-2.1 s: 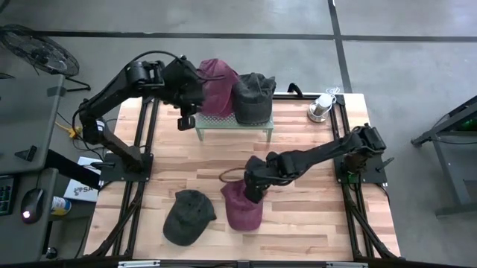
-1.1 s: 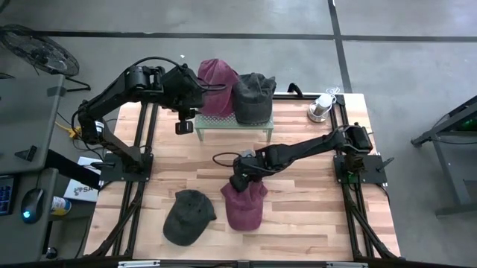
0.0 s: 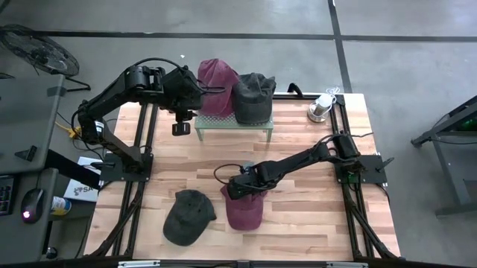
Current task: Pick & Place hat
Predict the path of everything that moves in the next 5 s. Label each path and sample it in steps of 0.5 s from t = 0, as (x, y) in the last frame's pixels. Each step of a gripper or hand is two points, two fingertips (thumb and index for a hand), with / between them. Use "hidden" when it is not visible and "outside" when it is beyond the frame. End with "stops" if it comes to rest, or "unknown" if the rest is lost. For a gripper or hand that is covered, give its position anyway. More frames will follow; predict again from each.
maroon baseball cap: (244, 205) (249, 202) (254, 199) (257, 184) (261, 154) (264, 143) stops
robot's left gripper: (197, 110)/(197, 115) (197, 110)/(197, 115) (197, 109)/(197, 114) (200, 107)/(200, 112) (217, 101)/(218, 106) (244, 101)/(245, 106) (249, 105)/(250, 117) (254, 113)/(252, 129) (258, 118)/(255, 133) (258, 120)/(254, 134) (257, 126)/(256, 129)
robot's right gripper: (240, 192)/(253, 188) (244, 190)/(248, 189) (250, 189)/(250, 189) (258, 172)/(258, 172) (266, 144)/(266, 144) (267, 131)/(267, 131) (268, 128)/(268, 128) (266, 131)/(266, 131) stops

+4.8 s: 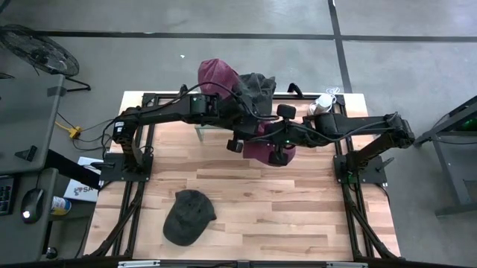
maroon baseball cap: (267, 141) (265, 141) (239, 137) (242, 154) (234, 161) (231, 162) (224, 162) (222, 138) (217, 115) (212, 96) (213, 88)
human hand: outside outside outside outside outside outside outside outside outside (132, 263)/(138, 254) (144, 252)/(146, 239)
robot's left gripper: (258, 123)/(256, 132) (255, 126)/(255, 127) (245, 129)/(244, 130) (240, 138)/(239, 139) (236, 143)/(236, 144) (226, 143)/(225, 144) (219, 139)/(219, 141) (212, 116)/(212, 118) (205, 91)/(204, 92) (203, 70)/(202, 71) (206, 62)/(206, 63)
robot's right gripper: (266, 134)/(266, 134) (266, 133)/(266, 133) (275, 129)/(277, 122) (272, 139)/(271, 131) (259, 136)/(258, 128) (256, 125)/(255, 117) (253, 122)/(251, 114) (256, 118)/(255, 110) (264, 119)/(265, 112) stops

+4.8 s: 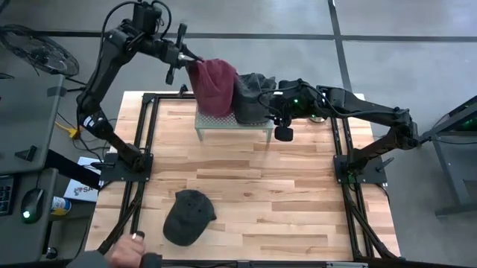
human hand: (139, 255)/(143, 243) (152, 247)/(151, 234) (160, 241)/(157, 228) (160, 241)/(157, 230) (161, 243)/(159, 233) (160, 242)/(159, 232) (158, 240)/(158, 230) (159, 243)/(161, 234) (167, 250)/(167, 241) (177, 246)/(175, 238) (182, 241)/(185, 233)
robot's left gripper: (204, 63)/(204, 64) (210, 61)/(209, 62) (212, 61)/(212, 63) (213, 57)/(213, 59) (213, 55)/(213, 58) (216, 49)/(214, 60) (216, 40)/(216, 51) (217, 41)/(217, 50) (218, 60)/(218, 60) (222, 64)/(222, 64) (224, 66)/(224, 66)

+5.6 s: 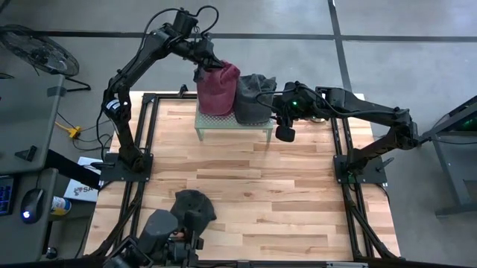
human hand: (180, 241)/(183, 234) (176, 242)/(179, 235) (171, 243)/(175, 235) (163, 251)/(168, 243) outside outside outside outside outside outside outside
robot's left gripper: (223, 66)/(223, 66) (224, 67)/(224, 67) (224, 61)/(223, 65) (218, 54)/(217, 60) (216, 76)/(215, 82) (211, 107)/(210, 113) (204, 137)/(203, 143) (183, 174)/(184, 179) (181, 184)/(182, 189) (177, 182)/(180, 195) (181, 180)/(182, 193)
robot's right gripper: (271, 118)/(272, 111) (271, 118)/(272, 111) (271, 118)/(272, 111) (271, 118)/(272, 111) (272, 121)/(273, 114) (275, 132)/(276, 126) (275, 149)/(275, 142) (276, 178)/(276, 171) (274, 195)/(274, 188) (275, 200)/(275, 193) (273, 199)/(273, 192)

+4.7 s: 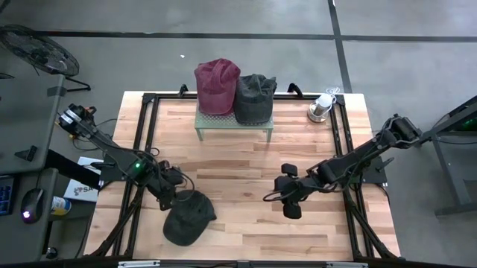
dark grey baseball cap: (189, 217) (189, 217) (189, 217) (189, 217) (189, 217) (189, 217) (192, 220) (199, 219) (211, 208) (222, 191) (230, 191)
robot's left gripper: (177, 183)/(179, 196) (180, 179)/(182, 192) (184, 183)/(184, 194) (183, 187)/(182, 198) (186, 190)/(184, 200) (185, 192)/(184, 202) (186, 199)/(186, 200) (198, 201)/(198, 201) (206, 197)/(206, 197) (209, 190)/(209, 190) (217, 191)/(217, 191)
robot's right gripper: (274, 200)/(274, 193) (273, 199)/(273, 193) (273, 200)/(273, 193) (273, 199)/(272, 192) (273, 199)/(272, 192) (274, 201)/(274, 195) (274, 201)/(274, 194) (273, 199)/(273, 192) (262, 206)/(262, 198) (258, 199)/(259, 191) (251, 203)/(252, 195)

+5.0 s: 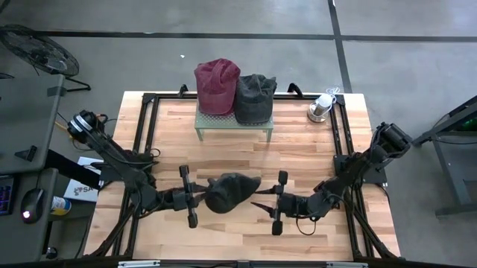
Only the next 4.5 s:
dark grey baseball cap: (230, 191) (234, 190) (238, 189) (239, 189) (239, 188) (238, 186) (241, 179) (252, 165) (263, 143) (269, 113)
robot's left gripper: (217, 191)/(217, 191) (227, 191)/(227, 191) (231, 183)/(231, 183) (231, 186)/(231, 186) (231, 187)/(231, 187) (232, 187)/(232, 187) (231, 185)/(232, 190) (215, 160)/(224, 176) (209, 153)/(220, 166) (238, 143)/(243, 158)
robot's right gripper: (251, 203)/(252, 195) (250, 203)/(251, 194) (244, 191)/(248, 174) (244, 185)/(249, 168) (241, 182)/(244, 168) (242, 177)/(243, 174) (244, 173)/(244, 172) (256, 166)/(256, 165) (272, 126)/(272, 125) (275, 90)/(275, 90)

